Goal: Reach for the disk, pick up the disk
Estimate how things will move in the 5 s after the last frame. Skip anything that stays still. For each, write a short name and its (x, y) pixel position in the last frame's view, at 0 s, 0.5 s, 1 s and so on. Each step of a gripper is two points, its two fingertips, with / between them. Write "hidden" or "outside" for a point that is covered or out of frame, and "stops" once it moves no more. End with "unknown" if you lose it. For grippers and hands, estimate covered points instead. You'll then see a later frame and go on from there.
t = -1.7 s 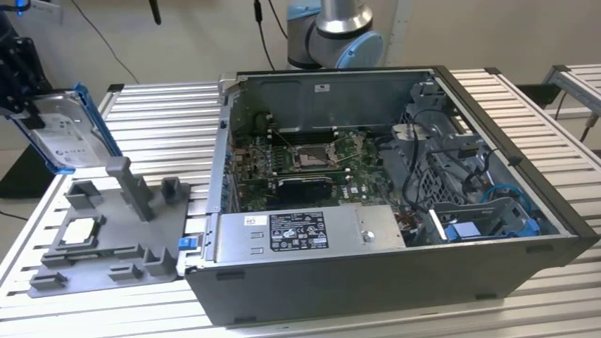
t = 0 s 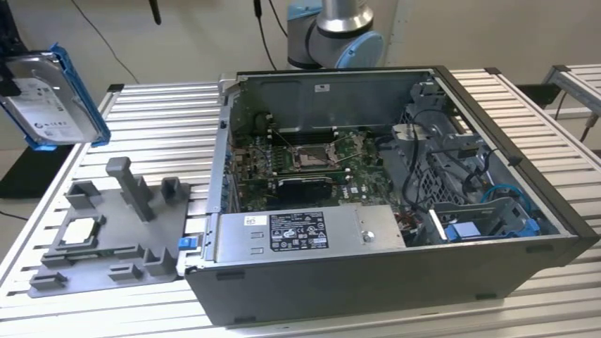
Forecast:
hard disk in blue caddy: (49, 100) (43, 90) (38, 81) (33, 72) (27, 63) (23, 56) (18, 48) (15, 44) (14, 42) (16, 42) (24, 42)

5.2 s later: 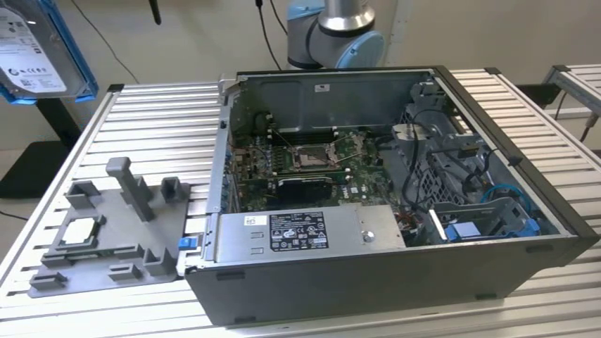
hard disk in blue caddy: (27, 41) (37, 41) (48, 40) (55, 40) (61, 40) (68, 40) (76, 39) (86, 38) (95, 38) (105, 38) (115, 37)
black robot gripper: outside outside (4, 28)/(10, 23) (12, 28)/(18, 23) (20, 28)/(26, 23) (28, 27)/(34, 23) (38, 27)/(43, 22) (49, 26)/(55, 22) (59, 26)/(65, 22) (70, 26)/(76, 21) (81, 25)/(87, 21)

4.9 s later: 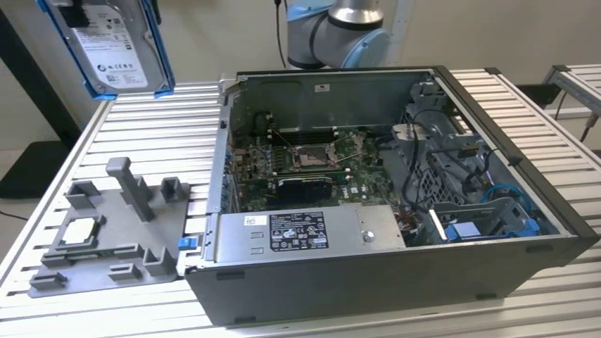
hard disk in blue caddy: (113, 38) (123, 37) (133, 37) (143, 37) (154, 36) (165, 36) (178, 35) (191, 35) (204, 35) (218, 34) (232, 34)
black robot gripper: (79, 25)/(85, 21) (90, 25)/(95, 20) (100, 25)/(105, 20) (111, 24)/(116, 20) (124, 24)/(128, 19) (136, 23)/(140, 19) (150, 23)/(154, 18) (164, 23)/(167, 18) (179, 22)/(182, 18) (194, 22)/(196, 17) (209, 21)/(211, 17)

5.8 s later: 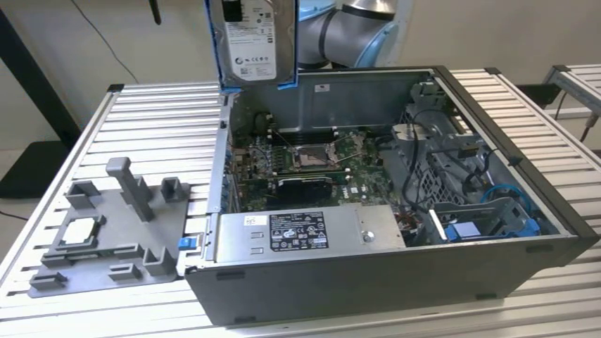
hard disk in blue caddy: (254, 33) (266, 32) (280, 32) (295, 31) (306, 30) (318, 30) (331, 30) (345, 29) (359, 29) (371, 29) (382, 28)
black robot gripper: (233, 21)/(235, 16) (246, 20)/(247, 15) (261, 19)/(262, 15) (277, 19)/(278, 14) (289, 18)/(289, 14) (301, 18)/(301, 13) (315, 17)/(315, 12) (329, 17)/(328, 12) (344, 16)/(343, 11) (357, 16)/(355, 11) (367, 16)/(366, 11)

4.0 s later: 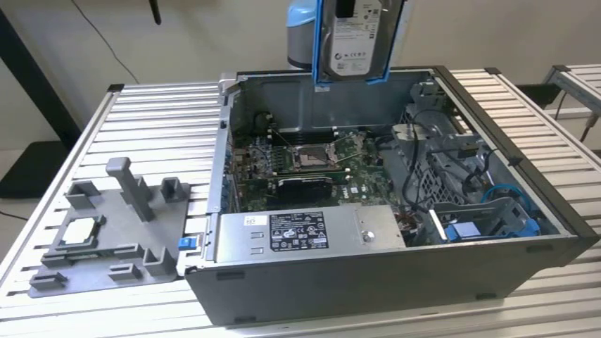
hard disk in blue caddy: (359, 29) (371, 29) (382, 28) (394, 28) (408, 27) (420, 27) (432, 27) (442, 26) (447, 26) stops
black robot gripper: (344, 16)/(343, 11) (357, 16)/(355, 11) (367, 16)/(366, 11) (381, 15)/(379, 11) (395, 15)/(393, 10) (409, 14)/(407, 10) (422, 14)/(419, 9) (432, 14)/(429, 9) (437, 14)/(434, 9) stops

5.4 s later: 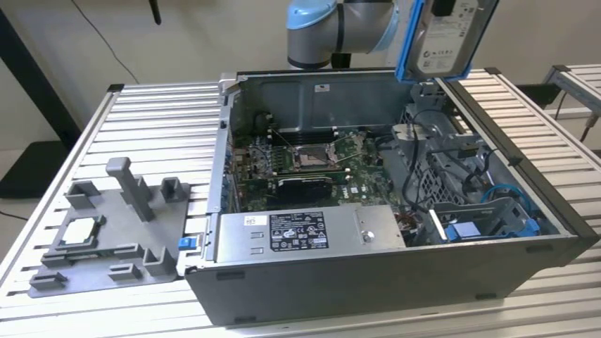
hard disk in blue caddy: (451, 27) (454, 29) (457, 31) (462, 34) (467, 37) (471, 41) (475, 44) (479, 47) (483, 50) (488, 54) (494, 60)
black robot gripper: (441, 15)/(438, 10) (444, 17)/(440, 12) (447, 19)/(443, 14) (451, 22)/(448, 17) (456, 25)/(452, 21) (460, 29)/(456, 24) (464, 32)/(460, 27) (468, 35)/(463, 30) (472, 38)/(467, 33) (477, 43)/(472, 37) (483, 48)/(478, 42)

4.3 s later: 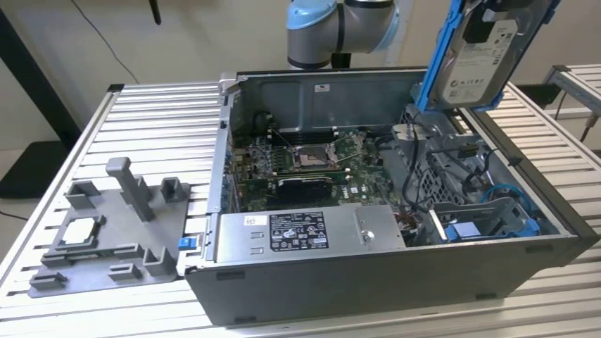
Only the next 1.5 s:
hard disk in blue caddy: (485, 52) (492, 57) (498, 63) (505, 69)
black robot gripper: (474, 40)/(470, 35) (480, 46)/(475, 40) (486, 51)/(481, 46) (492, 57)/(487, 51)

